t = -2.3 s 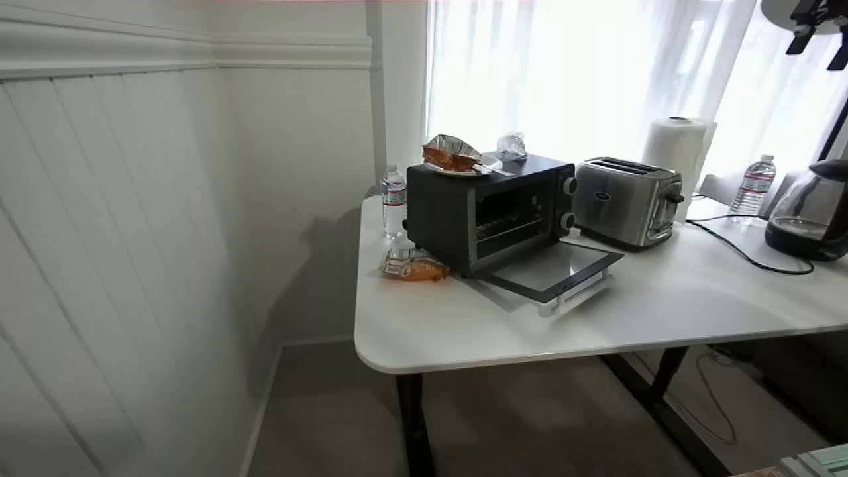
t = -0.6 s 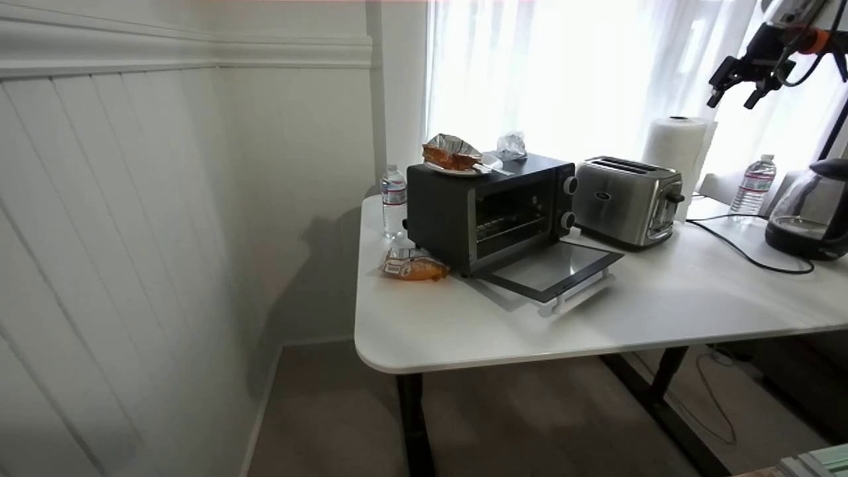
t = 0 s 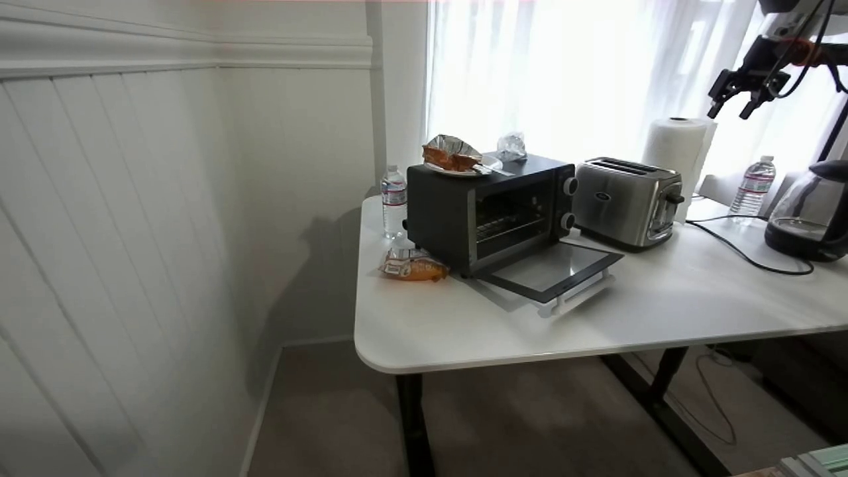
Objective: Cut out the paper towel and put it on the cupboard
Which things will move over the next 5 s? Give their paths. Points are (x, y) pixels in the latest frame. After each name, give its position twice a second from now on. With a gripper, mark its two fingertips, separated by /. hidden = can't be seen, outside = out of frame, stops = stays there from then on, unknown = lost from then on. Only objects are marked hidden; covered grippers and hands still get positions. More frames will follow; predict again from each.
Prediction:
white paper towel sheet: (690, 171) (690, 171) (690, 171) (691, 171) (692, 172) (696, 173) (702, 176) (706, 180) (708, 184) (709, 188) (704, 193)
gripper: (744, 117)/(713, 117) (734, 118)/(711, 118) (729, 124)/(714, 124) (721, 127)/(705, 127) (711, 128)/(703, 128) (720, 129)/(720, 129) (732, 138)/(732, 138) (736, 156)/(736, 156) (733, 164)/(733, 164) (720, 167)/(720, 166) (707, 170)/(706, 170)

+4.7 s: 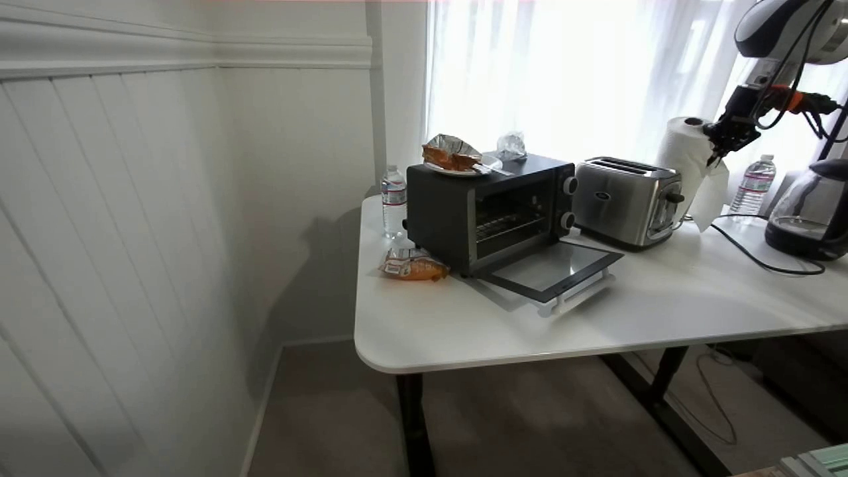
white paper towel sheet: (708, 191) (701, 194) (701, 197) (705, 204) (709, 213) (711, 217) (713, 213) (717, 198) (721, 187) (725, 180) (726, 173)
gripper: (711, 168)/(711, 168) (708, 186)/(708, 186) (715, 208)/(714, 208) (719, 222)/(719, 222) (724, 234)/(724, 234) (729, 243)/(728, 243) (723, 228)/(722, 228) (732, 181)/(731, 180) (744, 158)/(743, 158) (748, 142)/(748, 142) (750, 129)/(750, 129)

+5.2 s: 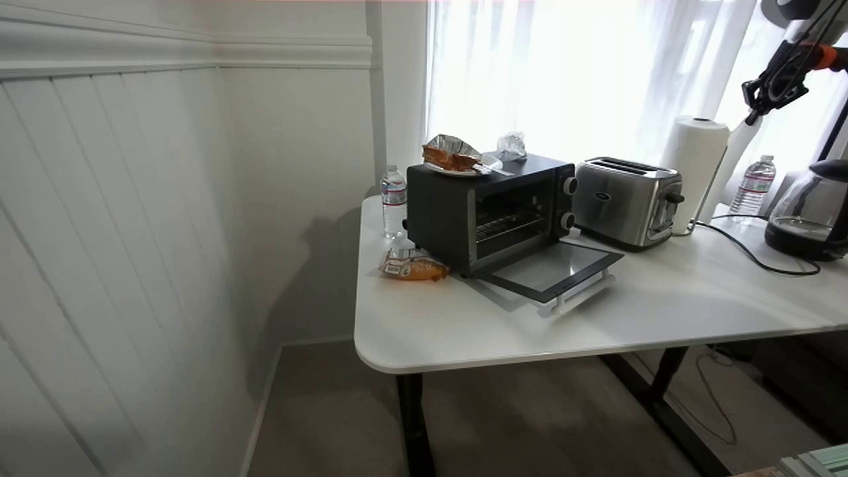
white paper towel sheet: (726, 170) (729, 172) (730, 182) (726, 197) (723, 204) (722, 207) (718, 208) (715, 212) (714, 218) stops
black power cord: (755, 246) (758, 247) (761, 248) (765, 248) (768, 248) stops
gripper: (752, 124)/(751, 124) (761, 124)/(761, 124) (781, 153)/(781, 153) (779, 181)/(779, 181) (768, 190)/(768, 190) (744, 202)/(744, 202) (739, 210)/(738, 210) (731, 210)/(730, 210) (721, 221)/(721, 221) (717, 234)/(717, 234) (715, 233)/(714, 233)

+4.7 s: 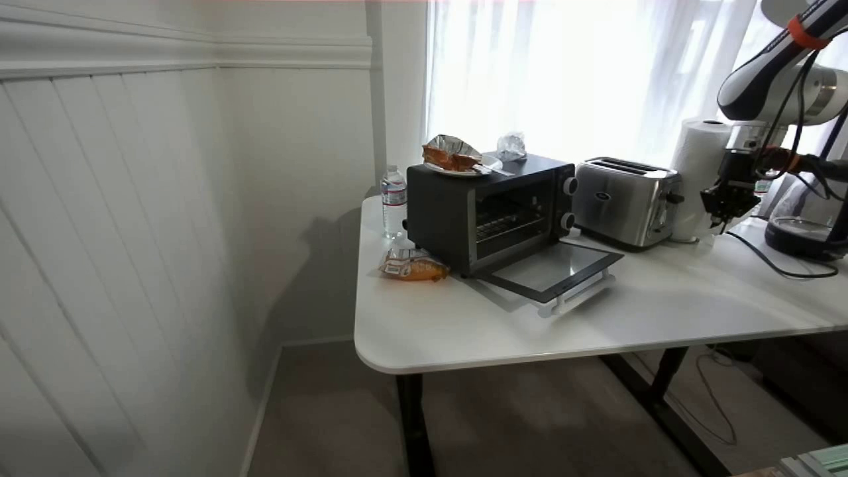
white paper towel sheet: (712, 224) (709, 222) (708, 215) (714, 216) (714, 216) (722, 221) (726, 228) (731, 235) (739, 242) (749, 250) (760, 261)
gripper: (717, 234)/(716, 234) (704, 230)/(704, 230) (694, 209)/(694, 209) (706, 215)/(706, 215) (706, 214)/(706, 214) (726, 220)/(725, 220) (741, 241)/(740, 241) (749, 264)/(749, 264) (760, 276)/(760, 276) (780, 284)/(780, 284) (822, 297)/(821, 297)

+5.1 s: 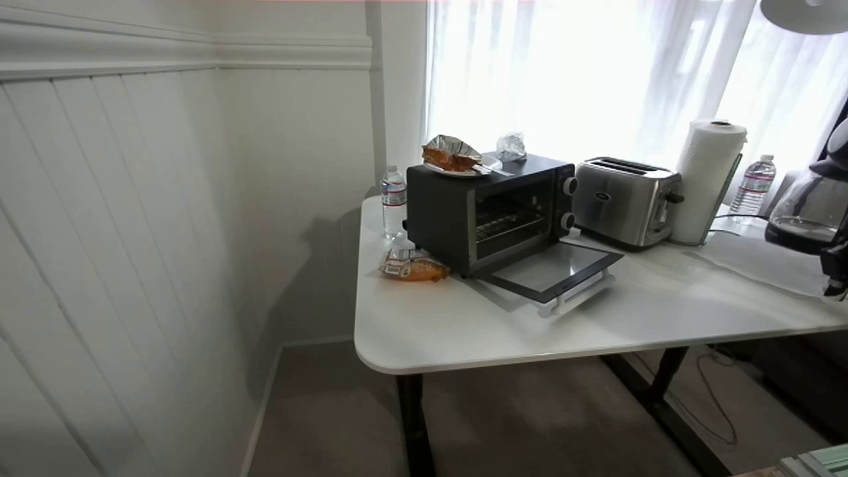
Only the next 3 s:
white paper towel sheet: (762, 264) (751, 259) (744, 271) (729, 277) (710, 275) (692, 279) (686, 281)
gripper: (833, 299)/(833, 299) (828, 278)/(828, 277) (847, 269)/(847, 269) (823, 263)/(823, 263) (788, 263)/(787, 263) (779, 233)/(771, 238) (802, 222)/(782, 229)

